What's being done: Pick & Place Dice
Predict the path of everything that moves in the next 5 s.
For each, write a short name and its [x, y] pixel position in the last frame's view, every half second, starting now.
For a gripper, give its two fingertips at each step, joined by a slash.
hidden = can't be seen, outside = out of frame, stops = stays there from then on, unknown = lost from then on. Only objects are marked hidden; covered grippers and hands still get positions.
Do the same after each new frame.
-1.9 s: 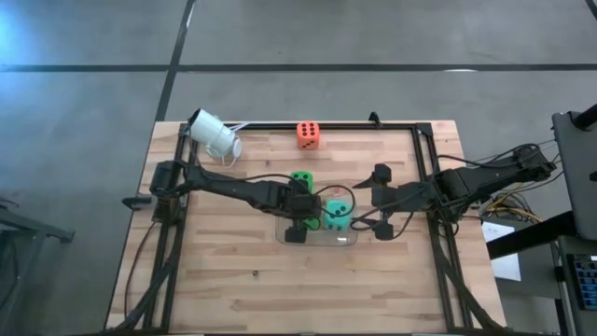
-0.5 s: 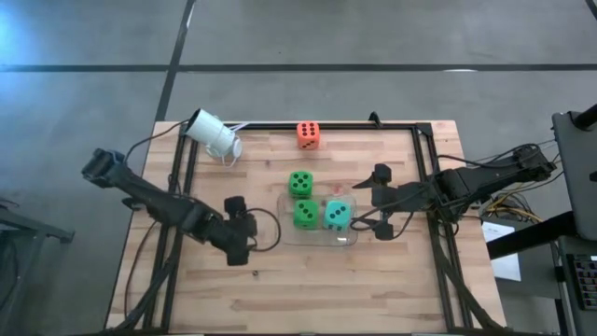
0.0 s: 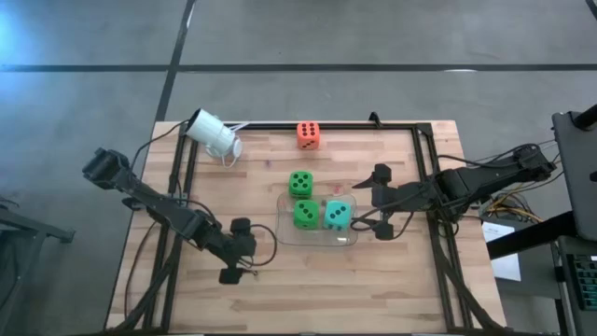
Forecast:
robot's left gripper: [256, 245]/[251, 271] [252, 250]/[247, 276] [249, 249]/[246, 275] [249, 257]/[252, 283] [248, 252]/[252, 277] [251, 246]/[256, 270] [253, 246]/[257, 271] [257, 254]/[259, 278] [254, 259]/[256, 281] [253, 263]/[256, 280] [255, 269]/[256, 275]

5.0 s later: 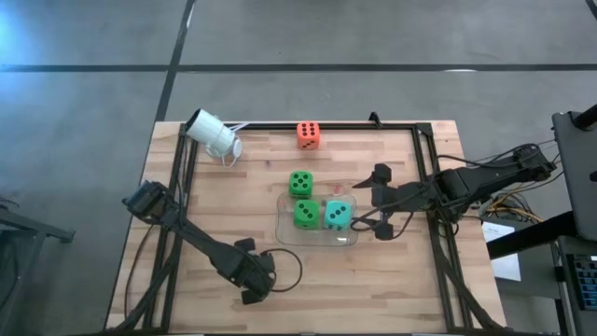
robot's left gripper: [255, 269]/[256, 275] [256, 270]/[257, 273] [274, 248]/[275, 252] [291, 222]/[292, 226] [294, 227]/[294, 231] [292, 228]/[294, 237] [294, 226]/[296, 239] [297, 218]/[298, 231] [297, 217]/[299, 230] [301, 217]/[302, 230] [294, 210]/[295, 224]

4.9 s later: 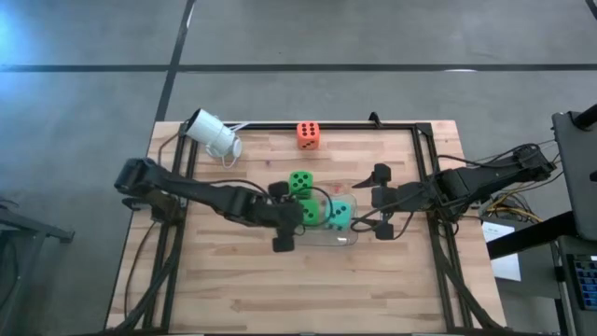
robot's left gripper: [298, 210]/[299, 224] [281, 218]/[282, 232] [262, 224]/[264, 237] [255, 233]/[257, 244] [268, 227]/[271, 238] [274, 228]/[275, 239] [273, 228]/[275, 239] [274, 229]/[275, 240] [273, 231]/[274, 238] [273, 233]/[274, 236] [267, 231]/[268, 234]

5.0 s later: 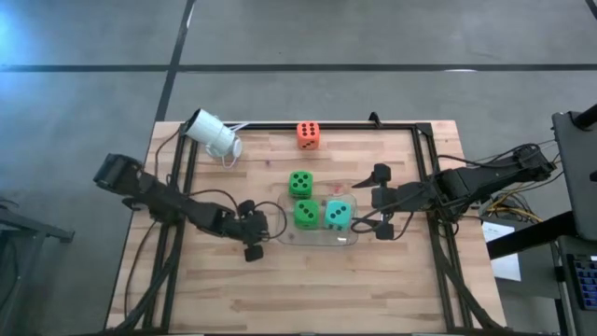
robot's left gripper: [267, 231]/[268, 234] [268, 222]/[269, 225] [283, 227]/[283, 231] [294, 226]/[294, 230] [294, 226]/[294, 234] [285, 223]/[285, 233] [281, 221]/[282, 231] [285, 222]/[285, 232] [290, 227]/[290, 237] stops

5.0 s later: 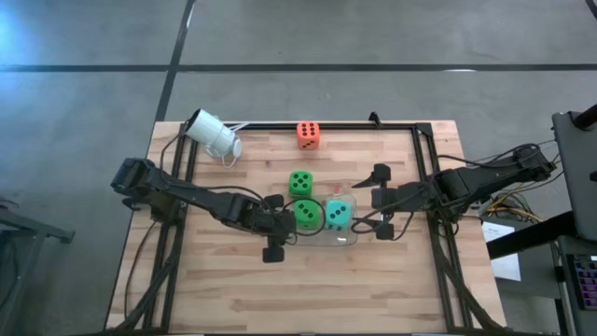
robot's left gripper: [289, 228]/[289, 237] [289, 225]/[289, 234] [290, 224]/[290, 234] [291, 225]/[290, 232] [289, 219]/[289, 226] [269, 192]/[271, 198] [259, 171]/[262, 177] [252, 155]/[258, 162] [256, 155]/[264, 160] [265, 156]/[273, 161] [265, 157]/[272, 162]

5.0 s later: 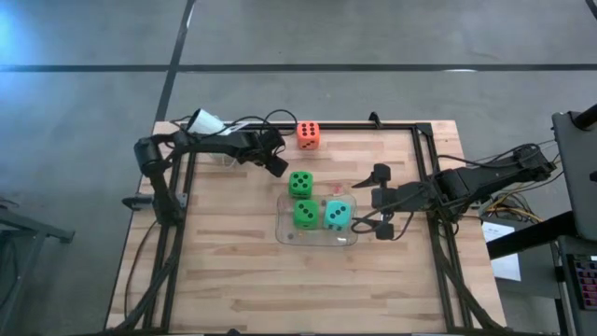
robot's left gripper: [265, 157]/[272, 162] [264, 159]/[272, 163] [265, 161]/[272, 165] [267, 163]/[271, 165] [266, 162]/[268, 163] [270, 152]/[273, 154] [284, 185]/[286, 188] [295, 207]/[296, 210] [295, 207]/[297, 210] [295, 208]/[297, 211] [296, 213]/[297, 216]

